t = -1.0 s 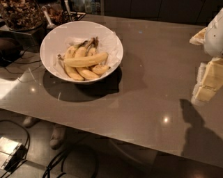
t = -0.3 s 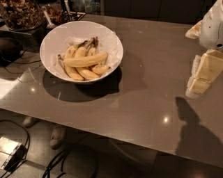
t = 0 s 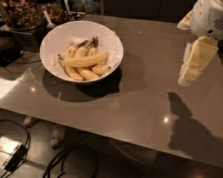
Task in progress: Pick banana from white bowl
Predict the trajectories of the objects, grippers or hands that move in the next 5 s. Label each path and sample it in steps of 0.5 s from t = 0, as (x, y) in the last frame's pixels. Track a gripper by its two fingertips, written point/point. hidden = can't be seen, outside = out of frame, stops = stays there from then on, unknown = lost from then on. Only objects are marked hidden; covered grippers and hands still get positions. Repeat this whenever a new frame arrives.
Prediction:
robot gripper: (184, 84)/(178, 26) (174, 75)/(169, 19) (165, 73)/(162, 17) (152, 70)/(150, 17) (140, 67)/(138, 16) (127, 64)/(125, 17) (111, 60)/(110, 20) (99, 58)/(99, 24) (95, 59)/(94, 31) (93, 64)/(93, 38) (93, 67)/(92, 43)

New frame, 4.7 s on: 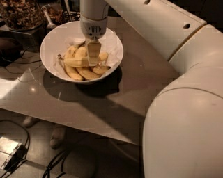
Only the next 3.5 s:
single yellow banana: (86, 61) (86, 61) (86, 61) (86, 61) (86, 59) (85, 57) (85, 55) (86, 53)
robot gripper: (93, 65)/(92, 40) (93, 67)/(92, 44) (93, 70)/(93, 48) (93, 67)/(92, 56) (92, 65)/(92, 55) (91, 63)/(91, 53) (92, 60)/(92, 50) (93, 59)/(93, 49)

